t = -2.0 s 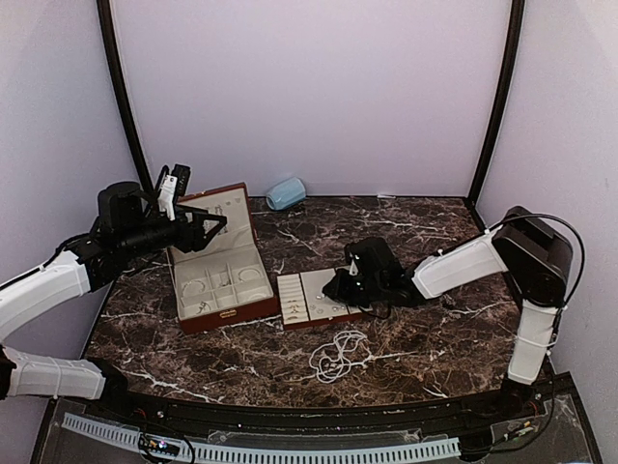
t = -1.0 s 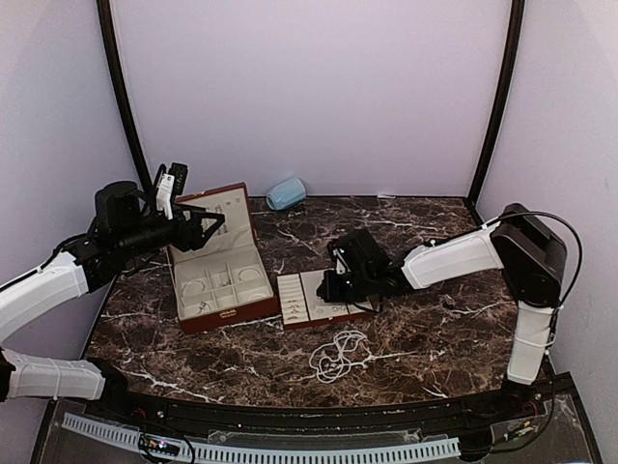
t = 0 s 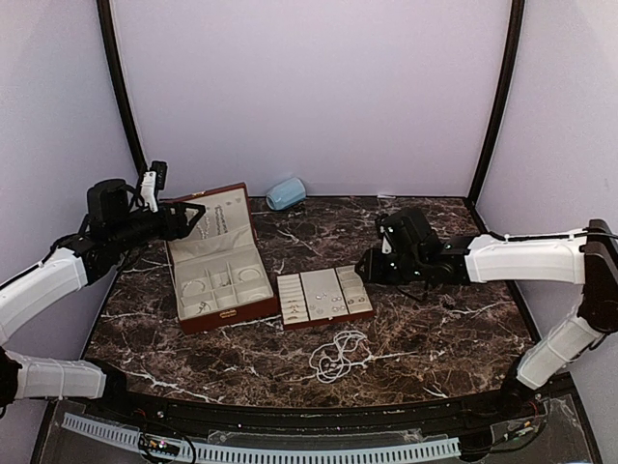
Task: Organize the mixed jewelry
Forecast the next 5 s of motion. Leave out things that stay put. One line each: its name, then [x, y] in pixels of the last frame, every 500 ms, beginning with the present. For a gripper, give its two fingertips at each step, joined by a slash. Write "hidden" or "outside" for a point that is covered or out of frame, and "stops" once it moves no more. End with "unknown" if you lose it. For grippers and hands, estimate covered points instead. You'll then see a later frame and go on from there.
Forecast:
silver chain with dark charm: [449, 303] [449, 303] [449, 303] [449, 303] [449, 303] [448, 303] [441, 305] [428, 307] stops
robot's left gripper: [185, 208]/[203, 209] [174, 198]/[195, 199] [161, 196]/[183, 198] [161, 196]/[183, 197] [162, 196]/[184, 198] [163, 196]/[184, 198] [163, 197]/[185, 199] [168, 202]/[189, 204] stops
robot's right gripper: [357, 267]/[370, 269] [436, 278]/[450, 281] [460, 282]/[471, 287] [448, 300]/[456, 302] [443, 301]/[453, 304] [443, 303]/[454, 305] [423, 303]/[432, 305] [386, 300]/[393, 301] [412, 302]/[423, 301] [412, 307]/[422, 303] [410, 308]/[420, 304]

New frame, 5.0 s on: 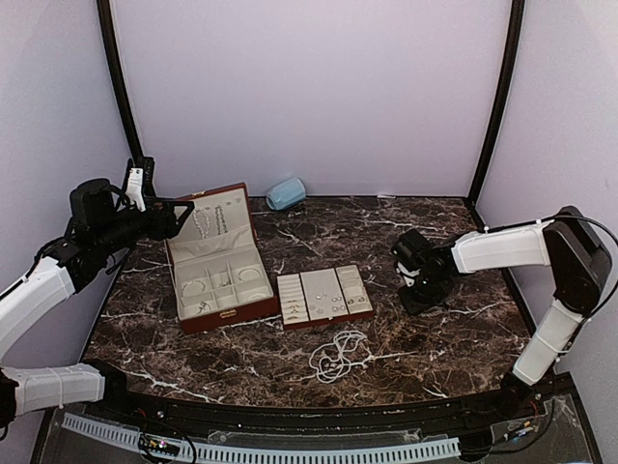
silver chain with dark charm: [432, 306] [426, 307] [400, 299] [392, 287] [386, 279] [383, 280] stops
robot's left gripper: [172, 202]/[192, 205] [172, 202]/[192, 205] [179, 203]/[197, 207] [278, 254]/[290, 269] [347, 262]/[355, 279] [368, 270]/[374, 281] [373, 278]/[378, 288] [377, 276]/[381, 284] [375, 276]/[379, 283] [372, 279]/[377, 286] [374, 280]/[378, 288]
robot's right gripper: [410, 308]/[420, 304] [403, 305]/[407, 304] [391, 282]/[394, 282] [387, 262]/[390, 263] [386, 253]/[388, 254] stops

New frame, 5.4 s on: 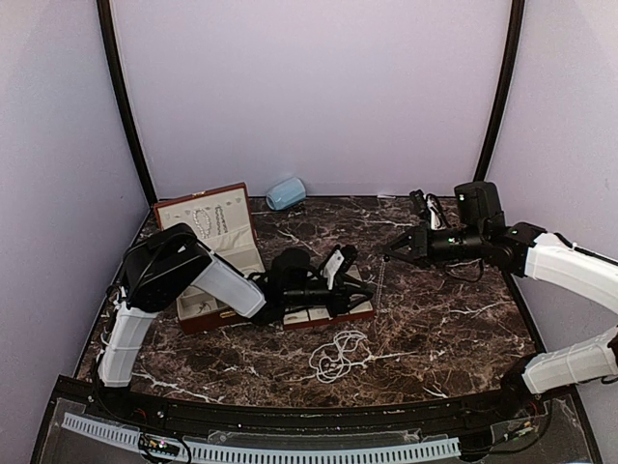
silver chain with dark charm: [381, 281] [382, 282] [383, 283] [384, 284] [384, 284] [385, 282] [372, 269] [353, 266] [334, 273] [331, 273] [340, 271]
robot's left gripper: [367, 288]/[371, 296] [369, 283]/[374, 291] [375, 279]/[380, 288] [378, 277]/[383, 285] [380, 271]/[385, 278] [382, 279]/[383, 280] [369, 244]/[370, 245] [360, 235]/[361, 236] [351, 237]/[351, 238] [346, 239]/[347, 240] [328, 237]/[338, 248]
robot's right gripper: [385, 249]/[387, 251] [385, 251]/[387, 252] [385, 252]/[388, 253] [386, 252]/[388, 254] [387, 254]/[389, 255] [390, 253]/[392, 255] [388, 257]/[398, 262] [372, 242]/[377, 242] [350, 247]/[354, 245] [343, 249]/[344, 249] [341, 245]/[341, 245]

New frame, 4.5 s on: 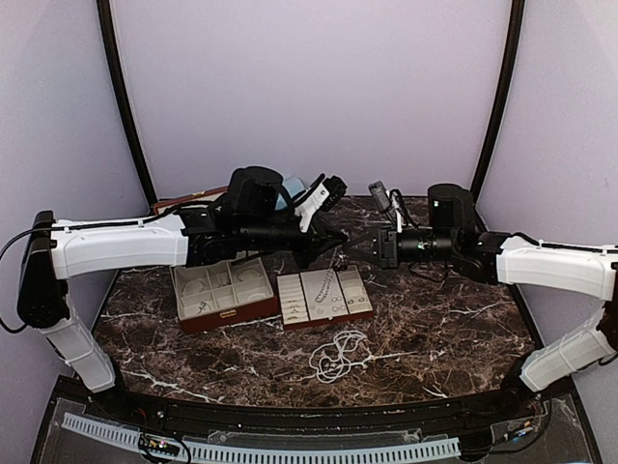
silver chain with dark charm: [331, 273] [339, 270] [320, 259] [293, 250] [297, 252] [296, 255] [292, 252] [297, 253] [299, 270] [291, 281] [288, 287]
robot's left gripper: [345, 238]/[346, 239] [326, 238]/[336, 250] [249, 223]/[268, 236] [249, 231]/[262, 244] [277, 246]/[285, 258] [292, 250]/[300, 262] [304, 257]/[310, 266] [309, 270]/[309, 271] [286, 246]/[286, 246] [291, 258]/[291, 258] [288, 264]/[289, 264]
robot's right gripper: [343, 249]/[344, 249] [341, 243]/[341, 243] [325, 222]/[326, 222] [299, 214]/[299, 214] [292, 218]/[292, 218] [292, 219]/[292, 219] [292, 214]/[292, 214] [296, 212]/[296, 212] [320, 262]/[320, 261] [311, 284]/[320, 277] [291, 281]/[298, 274]

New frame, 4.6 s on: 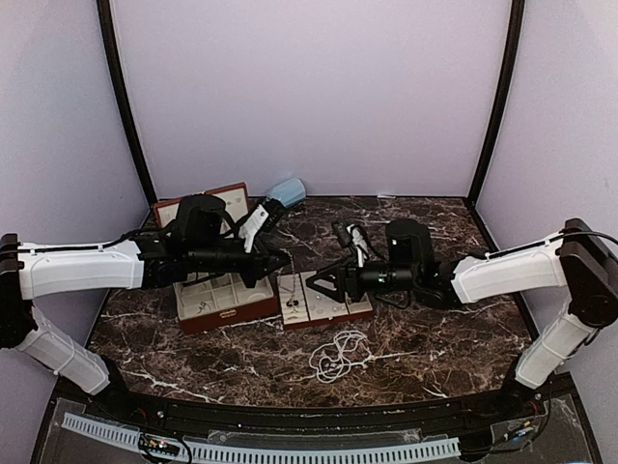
silver chain with dark charm: [290, 283] [288, 288] [286, 294] [286, 290] [287, 276] [288, 240] [286, 235] [279, 239] [276, 243] [276, 243] [278, 239]
robot's left gripper: [291, 259]/[291, 259] [288, 264]/[289, 264] [287, 259]/[287, 260] [285, 256]/[286, 257] [267, 247]/[278, 260] [207, 224]/[229, 232] [206, 227]/[226, 231] [207, 226]/[226, 234] [206, 233]/[224, 241] [211, 241]/[222, 247] [212, 245]/[219, 248]
robot's right gripper: [307, 284]/[317, 276] [286, 281]/[293, 274] [281, 278]/[288, 273] [280, 269]/[281, 268] [283, 236]/[284, 236] [285, 198]/[286, 197] [280, 205]/[280, 205] [275, 209]/[275, 209] [271, 209]/[272, 209] [273, 211]/[273, 211] [271, 205]/[271, 205]

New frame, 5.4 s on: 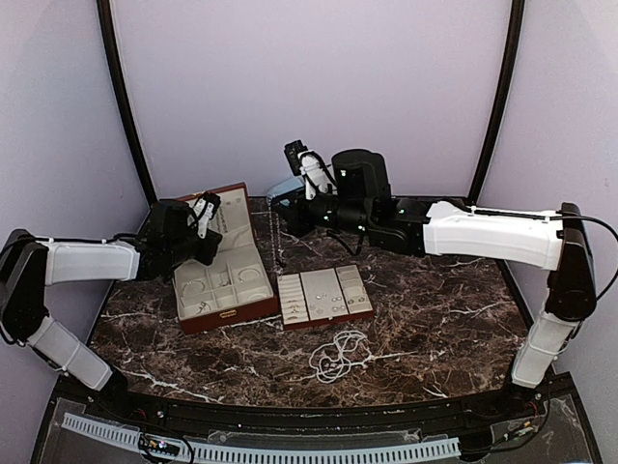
silver chain with dark charm: [276, 236] [273, 234] [273, 235] [276, 238] [293, 233] [310, 227] [307, 230] stops
robot's left gripper: [212, 233]/[220, 237] [211, 239]/[223, 245] [213, 245]/[223, 250] [207, 231]/[221, 238] [197, 218]/[216, 223] [203, 218]/[225, 223] [212, 228]/[233, 238] [216, 229]/[236, 239] [215, 235]/[235, 248] [219, 243]/[228, 250] [222, 248]/[224, 249]
robot's right gripper: [271, 203]/[271, 203] [268, 201]/[268, 201] [267, 202]/[267, 202] [268, 204]/[268, 204] [292, 196]/[292, 196] [306, 196]/[306, 196] stops

